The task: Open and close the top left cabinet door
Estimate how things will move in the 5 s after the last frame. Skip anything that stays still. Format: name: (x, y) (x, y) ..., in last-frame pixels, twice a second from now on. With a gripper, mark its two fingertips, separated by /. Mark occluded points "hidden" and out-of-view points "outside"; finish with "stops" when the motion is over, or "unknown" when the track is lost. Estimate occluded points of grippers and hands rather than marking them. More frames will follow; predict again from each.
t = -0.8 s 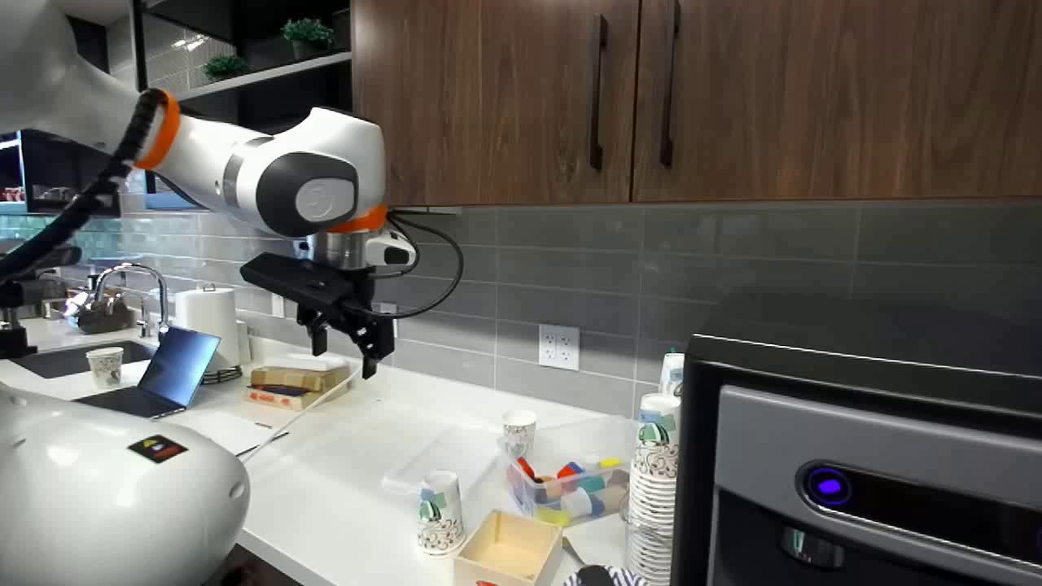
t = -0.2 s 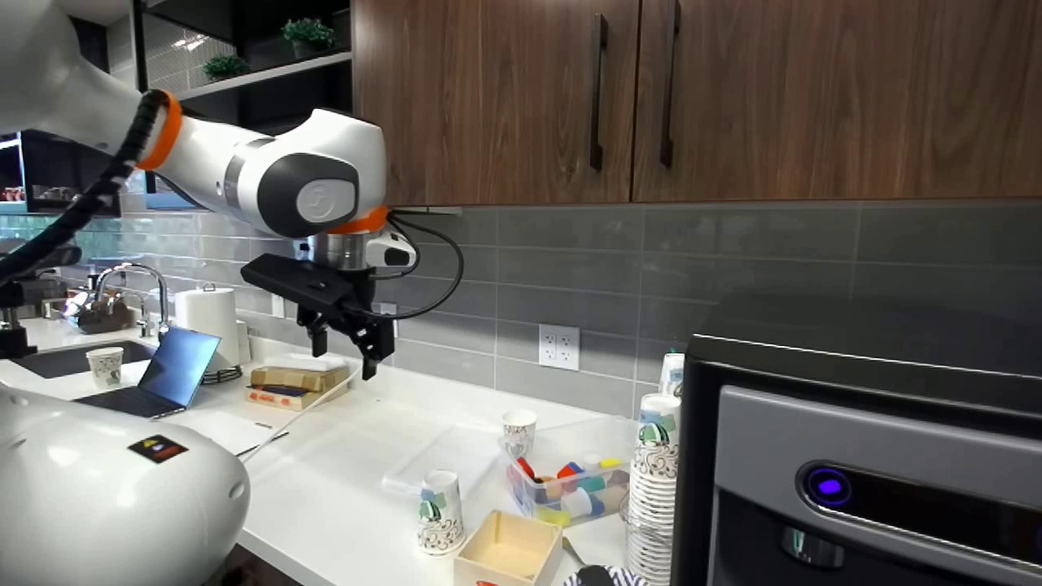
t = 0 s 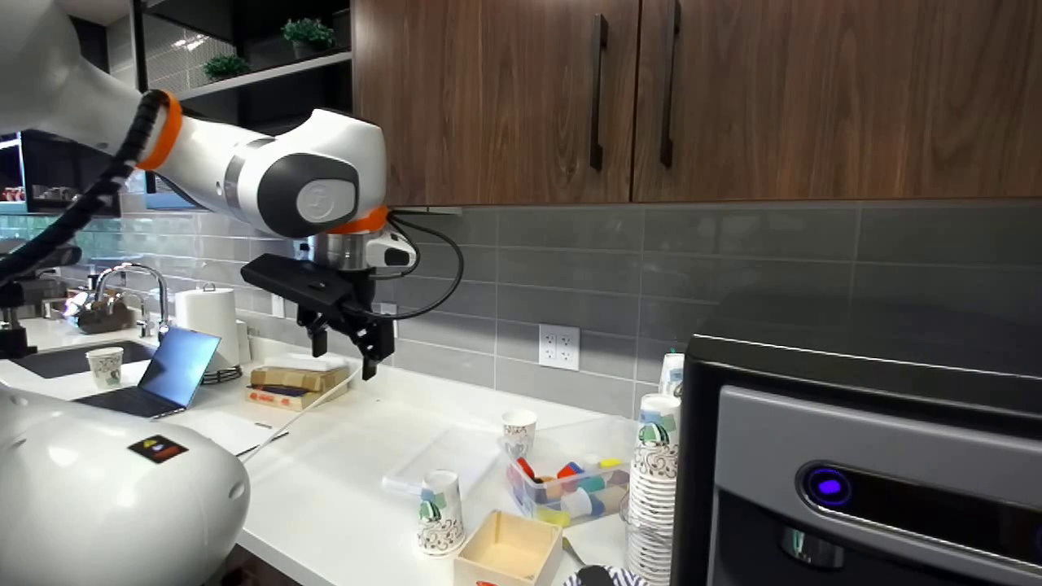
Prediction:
gripper: (370, 378)/(323, 358) (370, 377)/(323, 358) (396, 345)/(348, 336) (443, 251)/(398, 259) (490, 158)/(451, 180) (529, 87)/(496, 119) (571, 43)/(543, 83) (594, 54)/(566, 90) (618, 70)/(588, 101) (636, 67)/(606, 97) (631, 64)/(601, 93)

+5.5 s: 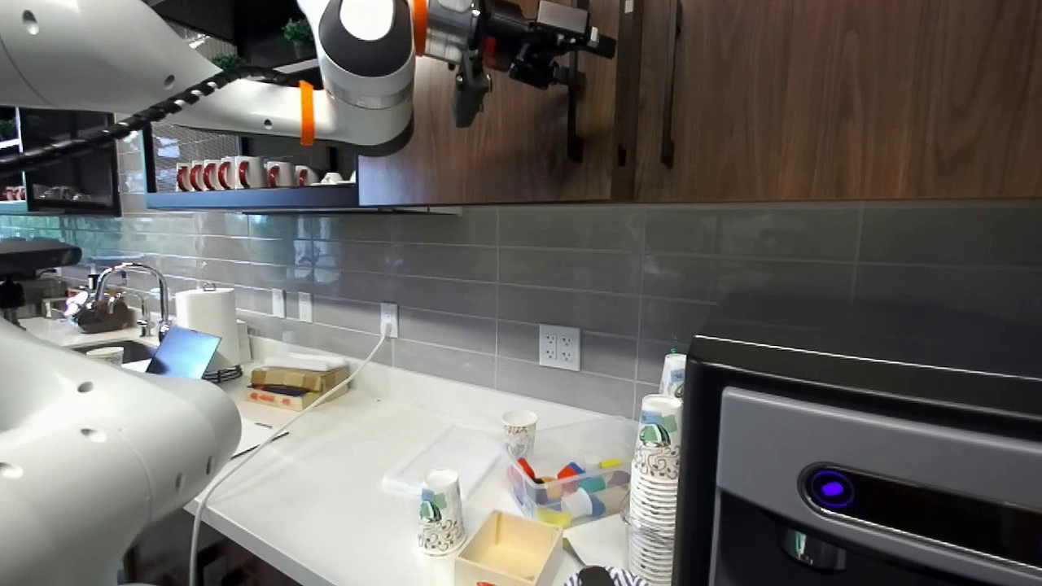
gripper: (613, 51)/(586, 82) (591, 33)/(568, 72) (577, 23)/(558, 66) (567, 17)/(550, 63) (562, 13)/(548, 62) (563, 13)/(548, 62) (574, 14)/(555, 61) (599, 27)/(572, 70) (624, 47)/(589, 82) (632, 66)/(590, 92) (597, 103)/(555, 117)

